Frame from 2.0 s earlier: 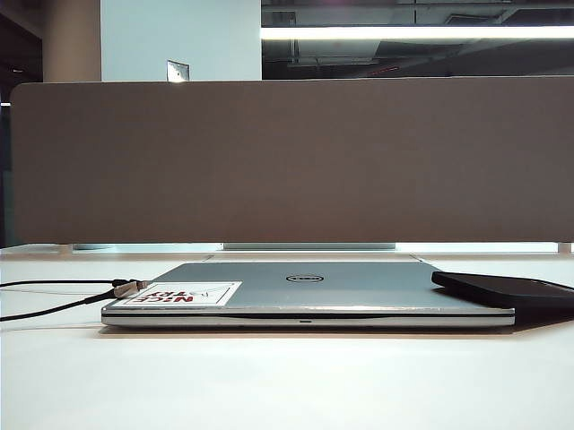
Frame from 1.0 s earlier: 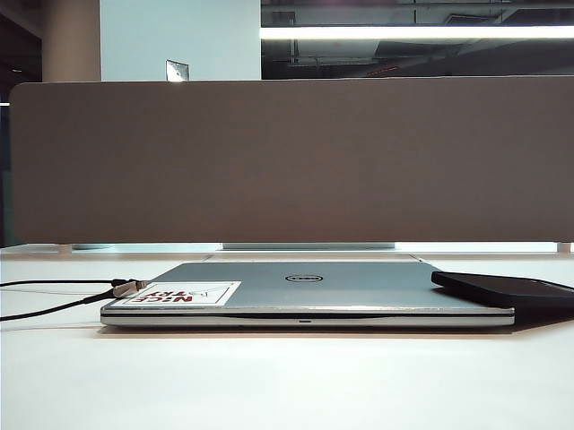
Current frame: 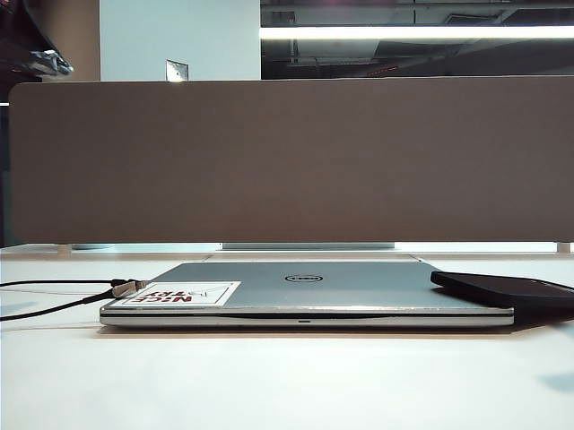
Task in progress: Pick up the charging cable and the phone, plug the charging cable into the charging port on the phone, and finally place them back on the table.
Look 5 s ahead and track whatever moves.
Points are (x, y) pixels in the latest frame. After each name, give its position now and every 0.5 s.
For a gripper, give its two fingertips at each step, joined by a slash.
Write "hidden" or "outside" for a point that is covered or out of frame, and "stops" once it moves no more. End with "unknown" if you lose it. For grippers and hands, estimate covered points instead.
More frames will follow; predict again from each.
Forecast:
robot's left gripper: (66, 74)/(69, 73) (72, 102)/(75, 102) (73, 183)/(80, 185) (57, 207)/(67, 235) (66, 227)/(72, 258) (111, 241)/(115, 274) (108, 246)/(107, 280) (93, 255)/(92, 291) (93, 268)/(92, 305) (104, 282)/(104, 319) (105, 287)/(105, 320)

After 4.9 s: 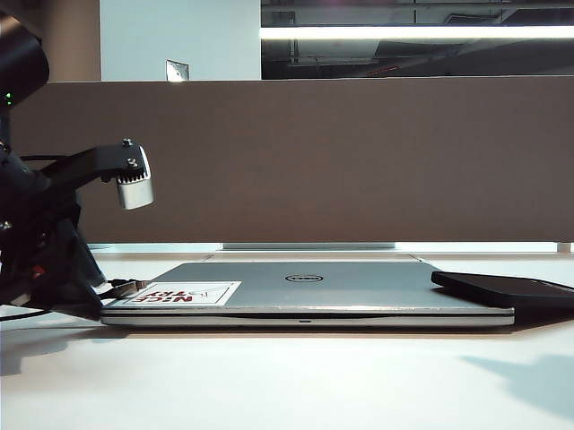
black charging cable: (79, 303) (79, 303) (80, 304) (81, 302) (81, 256) (109, 230) (120, 192) (120, 181) (121, 191) stops
robot's left gripper: (105, 286)/(105, 319) (108, 290)/(109, 323) (110, 293)/(110, 315) (109, 310)/(109, 314) (110, 263)/(111, 266) (171, 205)/(175, 205) (212, 123)/(216, 119) (212, 119)/(216, 115) (211, 136)/(215, 133) stops
robot's right gripper: outside outside outside outside outside outside outside outside outside outside (548, 224)/outside

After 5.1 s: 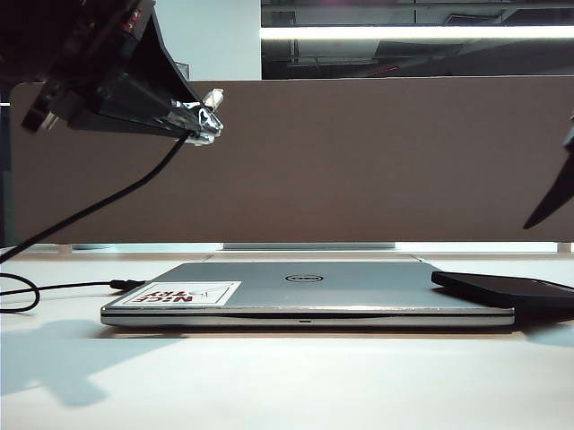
black smartphone: (511, 290) (510, 289) (505, 288) (484, 280) (459, 269) (465, 243) (502, 212) (540, 201) (556, 243) (554, 282) (552, 286)
robot's right gripper: (534, 228)/outside (501, 248)/(572, 316) (489, 252)/(555, 322) (476, 253)/(527, 320) (491, 277)/(498, 287) (488, 251)/(492, 256) (533, 207)/(539, 211) outside outside outside outside

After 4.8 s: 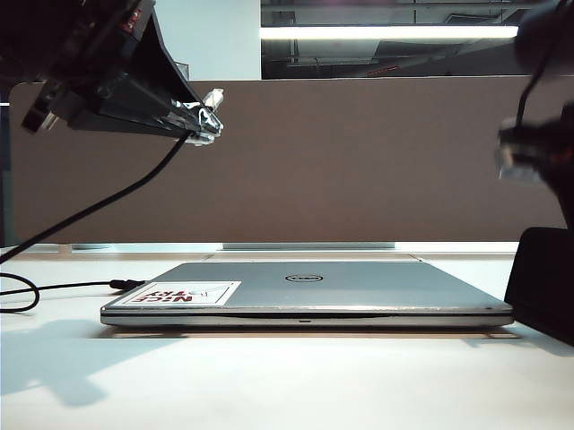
black charging cable: (121, 193) (121, 193) (122, 195) (128, 225) (143, 257) (158, 286) (167, 287) (170, 282) (173, 288) (175, 295) (176, 293)
black smartphone: (552, 286) (551, 278) (542, 240) (483, 166) (421, 144) (363, 123) (340, 117) (308, 122) (303, 128) (305, 137) (309, 146)
robot's left gripper: (212, 134)/(217, 131) (212, 134)/(217, 131) (212, 134)/(217, 131) (216, 177)/(221, 174) (257, 215)/(262, 212) (260, 238)/(266, 234) (286, 229)/(292, 225) (294, 213)/(300, 208) (296, 227)/(302, 222) (306, 224)/(312, 219) (307, 221)/(313, 217)
robot's right gripper: outside (568, 289)/outside (568, 282)/(572, 283) (441, 161)/(445, 164) (360, 117)/(362, 120) (337, 118)/(338, 121) (321, 106)/(322, 110) (286, 111)/(287, 115) (287, 115)/(288, 119) (289, 129)/(290, 133) (290, 137)/(291, 141)

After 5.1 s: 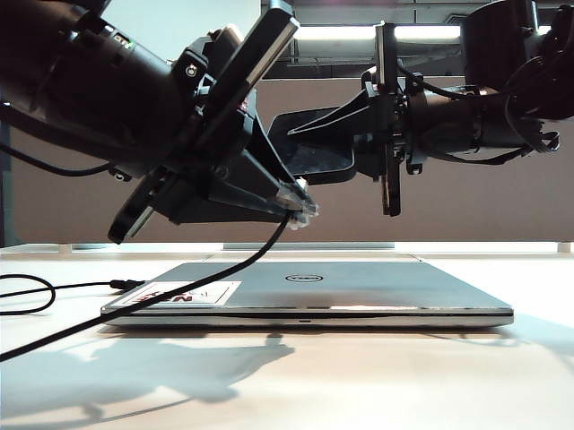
black charging cable: (177, 292) (177, 292) (178, 293) (178, 298) (178, 304) (180, 306) (196, 296) (238, 329) (285, 365) (278, 388) (278, 393)
black smartphone: (309, 146) (310, 146) (308, 145) (307, 148) (307, 150) (311, 156) (354, 149) (421, 170) (506, 189) (529, 237) (530, 267)
robot's left gripper: (309, 217)/(315, 212) (310, 217)/(316, 212) (312, 215)/(317, 210) (310, 216)/(315, 211) (308, 218)/(317, 210) (298, 213)/(328, 184) (308, 169)/(312, 165) (232, 125)/(236, 122) (214, 109)/(217, 107) (199, 82)/(202, 80) (197, 87)/(200, 85)
robot's right gripper: (290, 138)/(291, 142) (290, 139)/(291, 143) (286, 138)/(287, 142) (286, 141)/(286, 145) (286, 143)/(286, 147) (292, 149)/(293, 153) (345, 145)/(346, 148) (385, 162)/(387, 166) (494, 186)/(497, 189) (514, 243)/(518, 245) (515, 270)/(518, 273)

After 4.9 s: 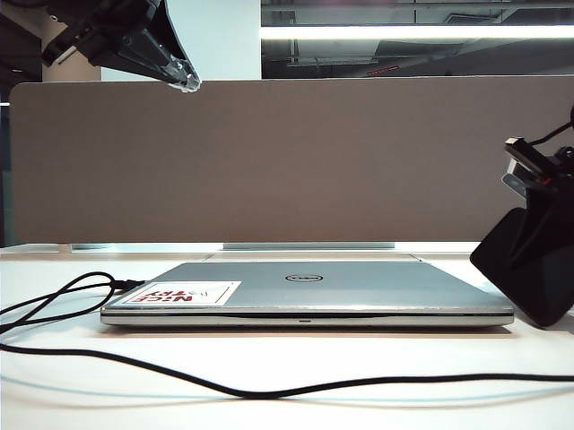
black smartphone: (531, 265) (524, 278) (526, 292) (529, 300) stops
robot's left gripper: (197, 87)/(200, 85) (197, 87)/(200, 85) (196, 88)/(199, 87) (158, 29)/(161, 26) (90, 28)/(93, 25) (66, 97)/(69, 95) (69, 154)/(72, 152) outside outside outside outside
robot's right gripper: (516, 271)/(519, 274) (504, 280)/(527, 295) (554, 237)/(558, 238) (528, 88)/(528, 88) outside outside outside stops

